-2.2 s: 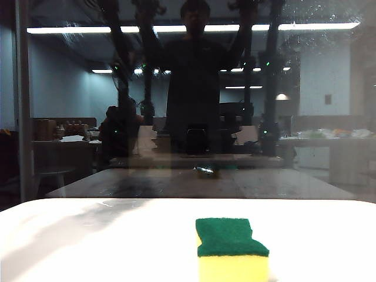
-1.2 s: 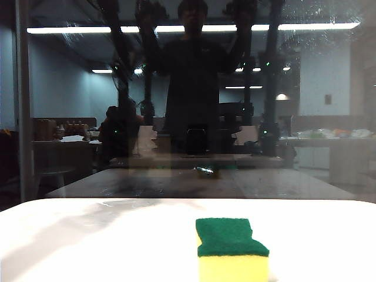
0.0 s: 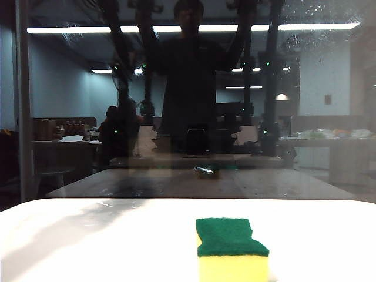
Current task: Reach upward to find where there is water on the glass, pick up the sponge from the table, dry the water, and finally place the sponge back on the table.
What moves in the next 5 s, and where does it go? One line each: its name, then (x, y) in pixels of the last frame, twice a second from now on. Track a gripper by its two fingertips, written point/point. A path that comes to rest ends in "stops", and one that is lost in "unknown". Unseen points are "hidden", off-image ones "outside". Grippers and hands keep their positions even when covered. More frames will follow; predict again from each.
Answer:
robot's right gripper: outside outside outside outside outside outside outside outside/(353, 3) (311, 102)/(336, 116) (254, 170)/(289, 190) (237, 235)/(274, 254)

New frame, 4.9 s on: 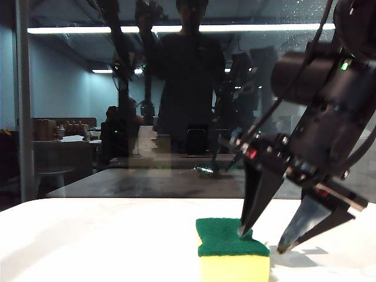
green and yellow sponge: (231, 251) (228, 250) (223, 250) (221, 224) (217, 111) hidden hidden hidden hidden hidden hidden
robot's right gripper: (239, 232)/(276, 251) (214, 228)/(248, 248) (219, 250)/(227, 255) (223, 245)/(224, 246) (213, 104)/(215, 105) outside outside outside outside outside outside

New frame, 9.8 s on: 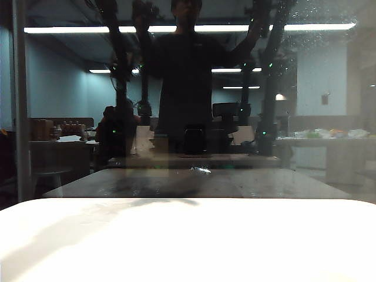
green and yellow sponge: hidden hidden hidden (367, 15) (359, 70) (320, 137) (290, 194) (269, 232) (259, 241) stops
robot's right gripper: outside outside outside outside (370, 66)/(371, 67) (330, 133)/(332, 133) (268, 190)/(269, 191) (262, 219)/(267, 221) (258, 206)/(278, 214) (283, 137)/(289, 138) (338, 39)/(339, 39)

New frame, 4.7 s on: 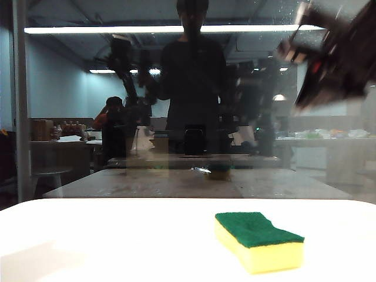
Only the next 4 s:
robot's right gripper: (298, 106)/(298, 106) outside outside outside outside outside stops

